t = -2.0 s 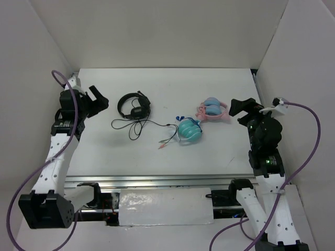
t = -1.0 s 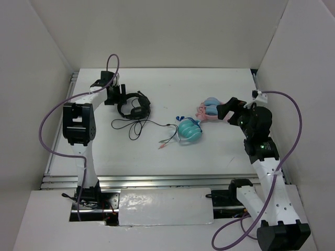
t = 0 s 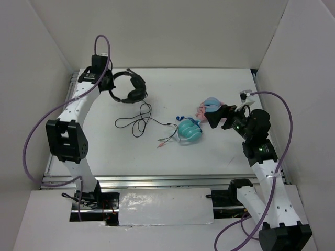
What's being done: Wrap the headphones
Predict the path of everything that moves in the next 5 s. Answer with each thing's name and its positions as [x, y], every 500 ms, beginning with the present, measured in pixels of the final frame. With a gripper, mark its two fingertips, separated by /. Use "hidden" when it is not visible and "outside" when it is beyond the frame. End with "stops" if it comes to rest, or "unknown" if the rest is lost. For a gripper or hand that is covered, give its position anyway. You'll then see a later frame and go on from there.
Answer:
black wired headphones: [128, 87] [120, 67] [118, 56] [122, 54] [129, 84] [156, 121] [166, 127] [157, 116] [155, 118] [147, 112] [134, 92]
robot's left gripper: [110, 87]/[110, 87] [96, 68]/[96, 68] [92, 56]/[92, 56] [98, 53]/[98, 53] [107, 71]/[107, 71] [143, 102]/[143, 102] [151, 111]/[151, 111] [136, 108]/[136, 108] [136, 112]/[136, 112] [128, 110]/[128, 110] [114, 94]/[114, 94]
robot's right gripper: [205, 113]/[220, 111] [180, 122]/[192, 114] [152, 120]/[162, 113] [134, 106]/[142, 98] [146, 94]/[146, 94] [187, 61]/[187, 61] [184, 71]/[184, 71] [187, 74]/[187, 74] [175, 86]/[175, 86] [159, 93]/[159, 93] [147, 109]/[147, 109]

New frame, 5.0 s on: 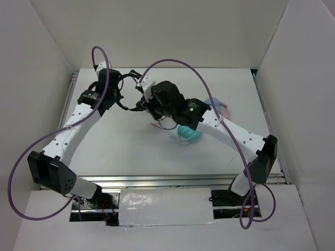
black wired headphones: [134, 92] [133, 75] [128, 57] [121, 43] [124, 59] [135, 93] [155, 117] [151, 117] [148, 113] [142, 100] [132, 85]
robot's left gripper: [114, 94]/[114, 94] [110, 81]/[110, 81] [104, 60]/[104, 60] [93, 41]/[93, 41] [96, 46]/[96, 46] [111, 78]/[111, 78] [139, 108]/[139, 108] [132, 111]/[132, 111] [128, 111]/[128, 111] [124, 106]/[124, 106] [111, 84]/[111, 84]
robot's right gripper: [147, 109]/[147, 109] [137, 134]/[144, 126] [150, 132]/[162, 118] [139, 116]/[151, 102] [132, 106]/[133, 105] [170, 78]/[170, 78] [179, 61]/[179, 61] [166, 67]/[166, 67] [174, 63]/[174, 63] [160, 84]/[160, 84] [145, 109]/[145, 109]

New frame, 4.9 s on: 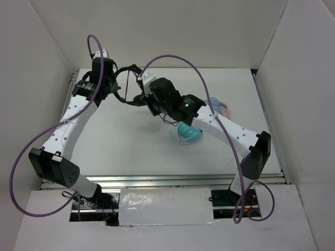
black wired headphones: [132, 86] [128, 75] [125, 65] [115, 60] [115, 65] [113, 56] [98, 47] [84, 43] [85, 38] [99, 44] [126, 86]
robot's left gripper: [112, 85]/[112, 85] [109, 85]/[109, 85] [102, 73]/[102, 73] [89, 56]/[89, 56] [90, 67]/[90, 67] [89, 63]/[89, 63] [74, 55]/[74, 55] [59, 57]/[59, 57] [67, 54]/[67, 54] [80, 52]/[80, 52] [106, 87]/[106, 87]
robot's right gripper: [149, 105]/[149, 105] [125, 109]/[126, 109] [126, 124]/[128, 121] [122, 112]/[127, 106] [135, 87]/[135, 87] [165, 93]/[165, 93] [159, 119]/[159, 119] [154, 139]/[154, 139] [145, 141]/[145, 141] [141, 136]/[141, 136] [164, 87]/[164, 87]

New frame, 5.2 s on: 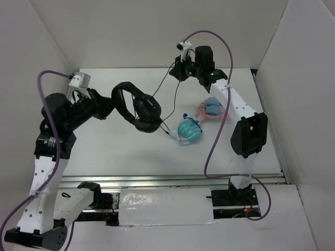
black wired headphones: [138, 107] [156, 128] [152, 131] [146, 118] [141, 102] [137, 89] [133, 83] [123, 61] [104, 48] [98, 45] [98, 48]
robot's left gripper: [118, 100]/[118, 100] [136, 120]/[136, 120] [132, 126]/[132, 126] [126, 120]/[126, 120] [118, 95]/[118, 95] [114, 88]/[114, 88] [110, 85]/[110, 85] [100, 71]/[100, 71] [83, 55]/[83, 55] [73, 59]/[73, 59] [75, 63]/[75, 63]
robot's right gripper: [169, 74]/[169, 74] [172, 78]/[172, 78] [164, 84]/[164, 84] [168, 84]/[168, 84] [149, 106]/[149, 106] [133, 114]/[133, 113] [119, 111]/[124, 106] [123, 128]/[131, 119] [131, 120]/[136, 114] [149, 108]/[149, 108] [174, 109]/[174, 109]

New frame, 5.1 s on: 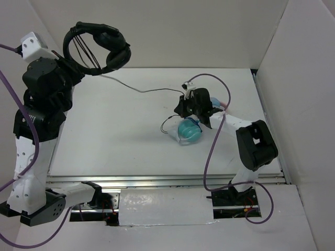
black wired headphones: [98, 49] [88, 38] [96, 42] [115, 69] [147, 117] [160, 131] [154, 131] [143, 120] [133, 90] [130, 76] [126, 68]
robot's left gripper: [72, 62]/[72, 62] [65, 54]/[65, 54] [76, 49]/[76, 49] [88, 61]/[88, 61] [122, 111]/[122, 111] [143, 126]/[143, 126] [136, 133]/[136, 133] [126, 125]/[126, 125] [114, 94]/[114, 94] [108, 85]/[108, 85] [105, 79]/[105, 79]
robot's right gripper: [175, 110]/[175, 110] [169, 134]/[169, 134] [164, 129]/[164, 129] [173, 104]/[173, 104] [201, 66]/[201, 66] [201, 58]/[201, 58] [181, 64]/[181, 64] [170, 72]/[170, 72] [146, 108]/[146, 108] [129, 127]/[129, 127] [131, 116]/[132, 115]

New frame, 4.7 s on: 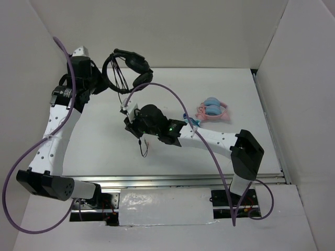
black wired headphones: [128, 71] [124, 66] [117, 55] [118, 53] [119, 53] [119, 52] [117, 51] [114, 52] [115, 55] [125, 61] [141, 87]
robot's left gripper: [108, 81]/[108, 81] [103, 77]/[103, 77] [95, 62]/[95, 62] [96, 60]/[96, 60] [96, 60]/[96, 60] [96, 59]/[96, 59] [94, 58]/[94, 58] [90, 58]/[90, 58] [90, 63]/[90, 63] [102, 74]/[102, 74] [112, 83]/[112, 83]
robot's right gripper: [126, 128]/[126, 127] [134, 116]/[136, 113] [127, 122]/[135, 112] [131, 138]/[135, 131] [135, 146]/[140, 132] [125, 139]/[129, 123] [117, 124]/[129, 116] [125, 118]/[125, 118] [156, 97]/[156, 97] [182, 87]/[182, 87] [181, 81]/[181, 81]

